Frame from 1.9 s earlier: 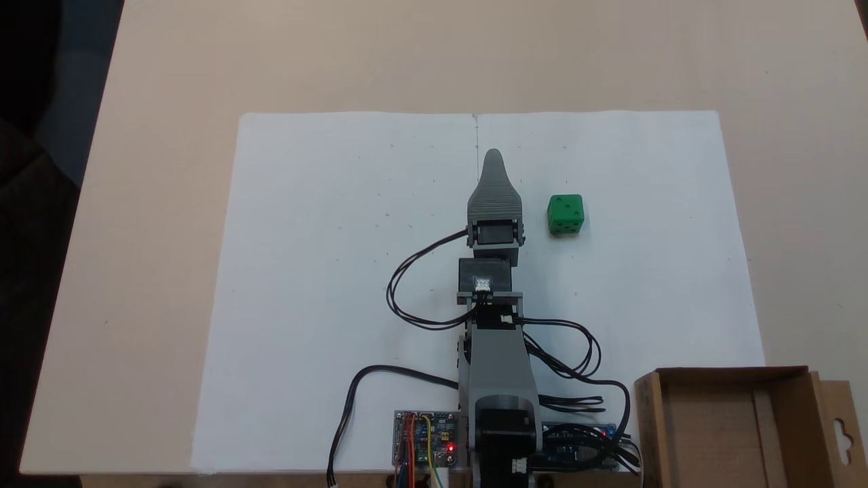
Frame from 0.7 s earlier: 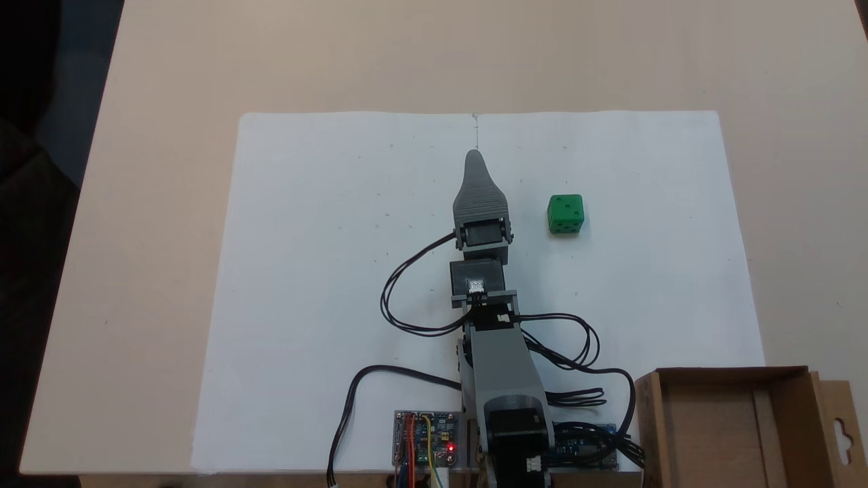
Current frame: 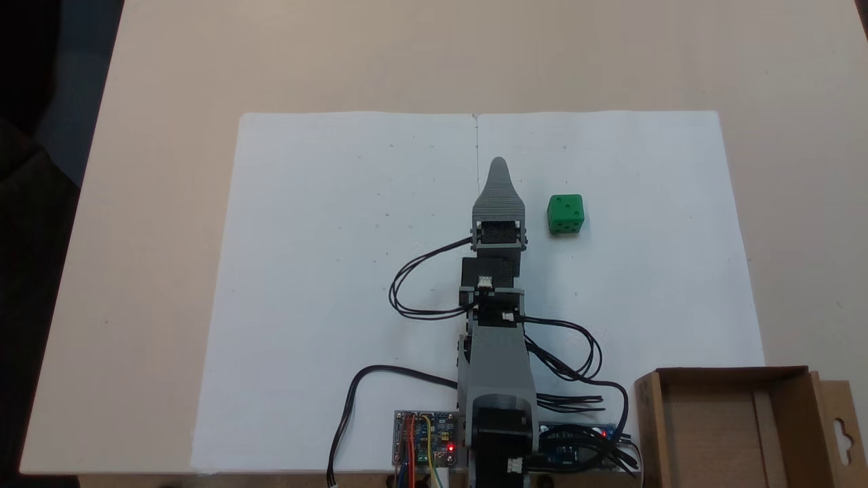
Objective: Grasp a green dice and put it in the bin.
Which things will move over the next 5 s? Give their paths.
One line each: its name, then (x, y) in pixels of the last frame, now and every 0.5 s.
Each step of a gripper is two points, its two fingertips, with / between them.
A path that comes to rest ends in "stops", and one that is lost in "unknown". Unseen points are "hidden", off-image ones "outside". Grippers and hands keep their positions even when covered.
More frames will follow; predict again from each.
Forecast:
gripper: (499, 147)/(495, 176) (521, 123)/(514, 166) (576, 170)/(552, 217) (590, 203)/(572, 250) (609, 167)/(603, 215) (603, 159)/(599, 207) (573, 159)/(574, 206) (558, 170)/(561, 214) (562, 163)/(566, 205) (562, 163)/(566, 204) (564, 172)/(567, 210)

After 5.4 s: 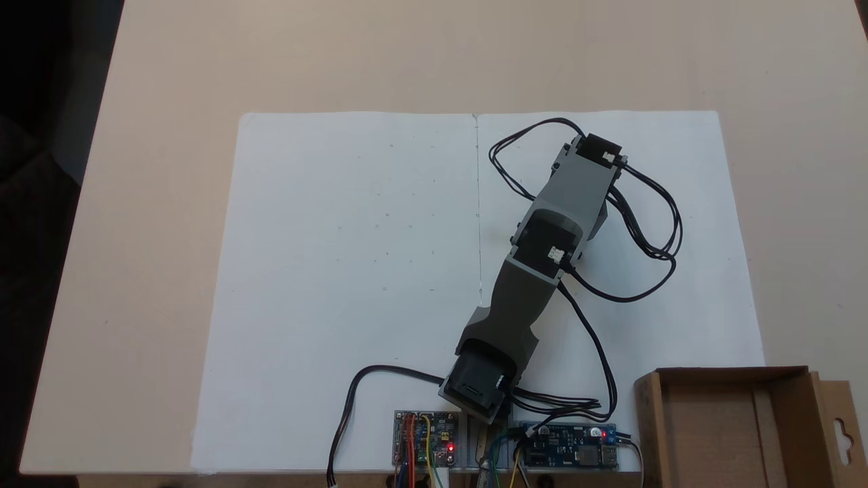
gripper: (567, 179)/(569, 212) (572, 182)/(574, 210) (570, 183)/(571, 210) (567, 186)/(568, 209) (580, 168)/(580, 190) (682, 156)/(665, 179) (810, 276)/(778, 288) (835, 388)/(799, 389) (802, 421)/(768, 418) (821, 426)/(756, 419) outside/(805, 229)

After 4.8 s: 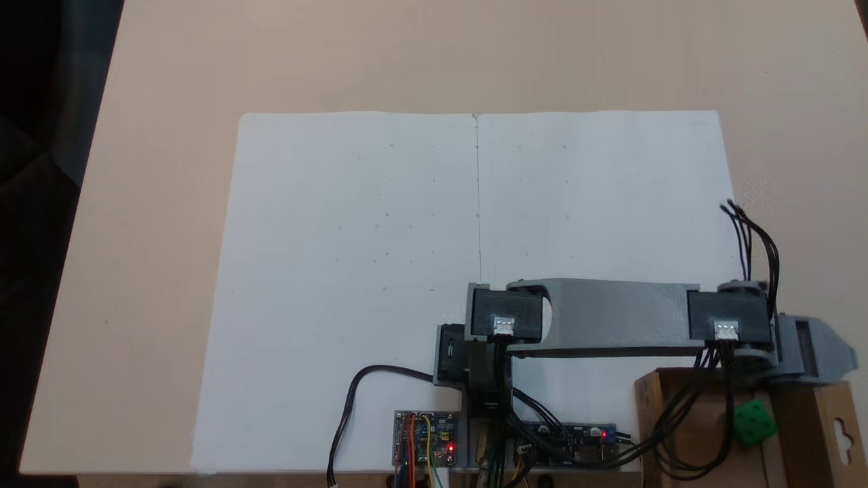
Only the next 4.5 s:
gripper: outside/(813, 347) (736, 54)/(689, 101) (524, 22)/(510, 76) (485, 120)/(480, 166) (492, 145)/(486, 183) (492, 167)/(486, 198) (494, 154)/(489, 176) (498, 151)/(491, 166) stops

